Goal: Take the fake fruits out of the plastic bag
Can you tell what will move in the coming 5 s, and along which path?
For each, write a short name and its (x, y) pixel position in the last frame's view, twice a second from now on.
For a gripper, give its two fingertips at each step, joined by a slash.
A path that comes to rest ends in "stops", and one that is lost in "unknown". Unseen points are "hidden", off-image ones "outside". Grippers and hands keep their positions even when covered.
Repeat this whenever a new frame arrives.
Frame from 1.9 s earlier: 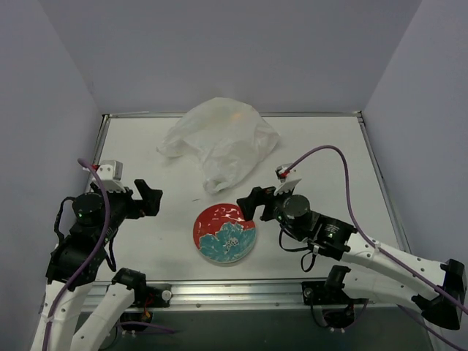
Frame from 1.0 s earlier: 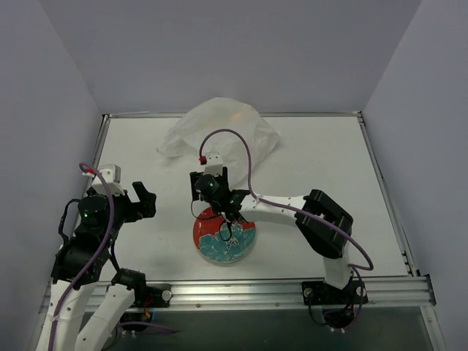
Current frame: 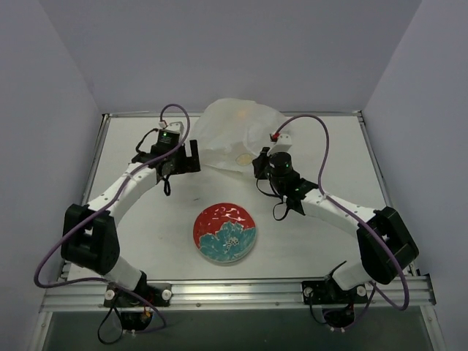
white plastic bag: (238, 136) (233, 140) (220, 143) (219, 147) (222, 153) (223, 153) (236, 151) (220, 152) (216, 149) (218, 156) (220, 164)
yellow-green fake mango: hidden (218, 148) (211, 152) hidden (211, 165) (211, 161) (215, 158) hidden hidden hidden hidden
round orange fake fruit: (242, 116) hidden (212, 141) hidden hidden hidden (214, 147) hidden (215, 157) hidden hidden
robot's left gripper: (178, 168)/(200, 165) (191, 162)/(191, 162) (188, 162)/(188, 162) (193, 191)/(193, 191) (201, 189)/(201, 189) (206, 169)/(206, 169) (209, 156)/(209, 156) (181, 102)/(181, 102) (179, 106)/(179, 106) (183, 122)/(183, 122) (182, 142)/(182, 142)
robot's right gripper: (253, 162)/(253, 162) (259, 160)/(259, 160) (249, 130)/(249, 130) (265, 143)/(265, 143) (272, 147)/(280, 147) (249, 156)/(268, 151) (266, 162)/(277, 160) (261, 100)/(261, 100) (262, 113)/(262, 113) (266, 126)/(266, 126) (262, 152)/(262, 152)

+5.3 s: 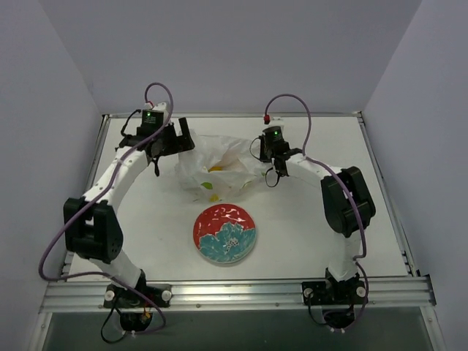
robot's left gripper: (174, 149)/(195, 144) (185, 169)/(208, 168) (194, 158)/(207, 157) (190, 189)/(190, 189) (195, 200)/(195, 200) (198, 186)/(198, 186) (183, 186)/(200, 183) (179, 138)/(205, 137) (194, 141)/(214, 144) (208, 171)/(208, 171) (195, 140)/(195, 140)
robot's right gripper: (263, 152)/(263, 152) (263, 149)/(263, 149) (263, 157)/(263, 157) (264, 153)/(264, 153) (256, 147)/(271, 147) (252, 147)/(278, 147) (253, 171)/(272, 175) (252, 171)/(254, 172) (254, 173)/(255, 174) (253, 176)/(253, 176) (257, 197)/(257, 197)

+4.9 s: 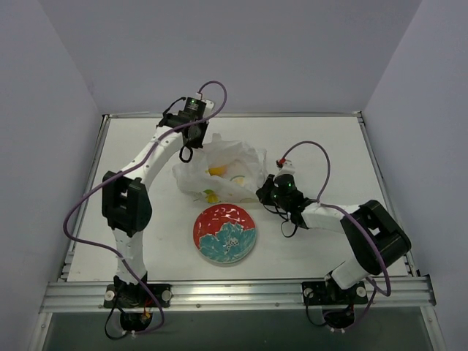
yellow-green fake mango: (215, 176) (215, 176) (215, 176) (214, 179) (212, 185) (211, 187) (211, 187) (210, 188) (212, 187) (219, 188) (220, 230)
robot's left gripper: (198, 143)/(198, 143) (179, 140)/(203, 142) (174, 183)/(198, 181) (195, 172)/(211, 170) (192, 196)/(192, 196) (190, 202)/(190, 202) (192, 198)/(192, 198) (190, 199)/(190, 199) (188, 198)/(188, 198) (190, 197)/(190, 197) (191, 187)/(191, 187)
robot's right gripper: (256, 192)/(256, 192) (257, 192)/(257, 192) (256, 187)/(256, 187) (254, 189)/(254, 189) (253, 187)/(257, 187) (249, 174)/(255, 172) (215, 196)/(224, 192) (200, 185)/(218, 173) (205, 191)/(216, 184) (214, 189)/(226, 181) (212, 239)/(224, 229)

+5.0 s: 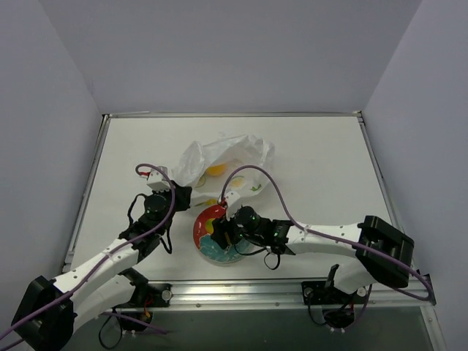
yellow-green fake mango: (219, 230) (222, 239) (219, 236) (219, 236) (219, 236) (219, 236) (219, 236) (219, 236) (219, 236) (218, 237) (214, 239)
round orange fake fruit: (216, 167) (216, 168) hidden (210, 169) (210, 167) (211, 164) (216, 162) (220, 166) (232, 210) (238, 224) (239, 232)
robot's left gripper: (191, 186)/(191, 186) (190, 191)/(190, 191) (193, 190)/(193, 190) (193, 192)/(197, 192) (188, 194)/(201, 194) (187, 190)/(207, 190) (186, 181)/(207, 180) (196, 177)/(196, 177) (192, 181)/(192, 181) (181, 187)/(200, 185) (153, 136)/(180, 134)
robot's right gripper: (212, 236)/(224, 226) (207, 224)/(221, 212) (209, 183)/(214, 180) (207, 153)/(223, 150) (201, 167)/(221, 159) (202, 165)/(216, 160) (207, 165)/(221, 160) (210, 172)/(225, 166) (227, 217)/(241, 208) (231, 231)/(249, 222) (232, 221)/(248, 213)

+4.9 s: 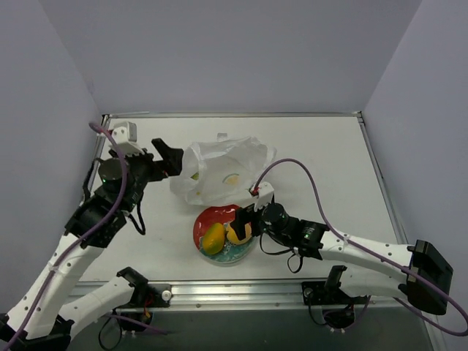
white plastic bag: (222, 171) (221, 171) (218, 175) (214, 178) (210, 174) (208, 170) (204, 166) (206, 170) (211, 176) (214, 175) (216, 178)
robot's left gripper: (157, 154)/(182, 151) (194, 122)/(216, 129) (192, 163)/(211, 171) (187, 158)/(187, 158) (175, 138)/(175, 138) (184, 137)/(184, 137) (155, 145)/(176, 142) (148, 167)/(163, 155) (195, 156)/(195, 156) (197, 148)/(197, 148) (209, 149)/(209, 149)
robot's right gripper: (231, 224)/(250, 214) (230, 208)/(242, 201) (222, 203)/(236, 196) (224, 192)/(225, 191) (224, 203)/(224, 203) (199, 176)/(206, 173) (189, 180)/(203, 171) (193, 190)/(205, 182) (198, 194)/(209, 188) (208, 169)/(211, 167) (194, 182)/(207, 176)

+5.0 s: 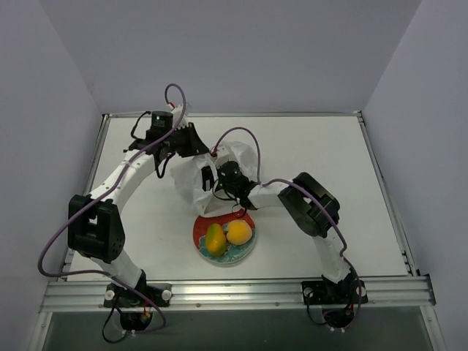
white plastic bag: (216, 178) (216, 167) (219, 169) (221, 171) (228, 173) (233, 173) (231, 175) (232, 168) (234, 163) (232, 160) (234, 157)
green fake fruit: hidden hidden hidden hidden hidden hidden (246, 191) (246, 188) (244, 186) (247, 188) (241, 208)
robot's left gripper: (209, 149)/(209, 149) (206, 128)/(210, 128) (139, 162)/(158, 150) (162, 177)/(174, 161) (183, 159)/(183, 159) (198, 140)/(198, 140) (191, 158)/(191, 158) (193, 158)/(193, 158) (194, 152)/(194, 152) (194, 144)/(194, 144) (190, 140)/(198, 128)
robot's right gripper: (194, 182)/(207, 176) (199, 172)/(216, 172) (207, 171)/(218, 171) (208, 172)/(219, 170) (204, 177)/(219, 174) (211, 171)/(230, 169) (229, 177)/(249, 177) (234, 182)/(255, 183) (237, 177)/(246, 176) (237, 162)/(245, 161) (226, 201)/(232, 198)

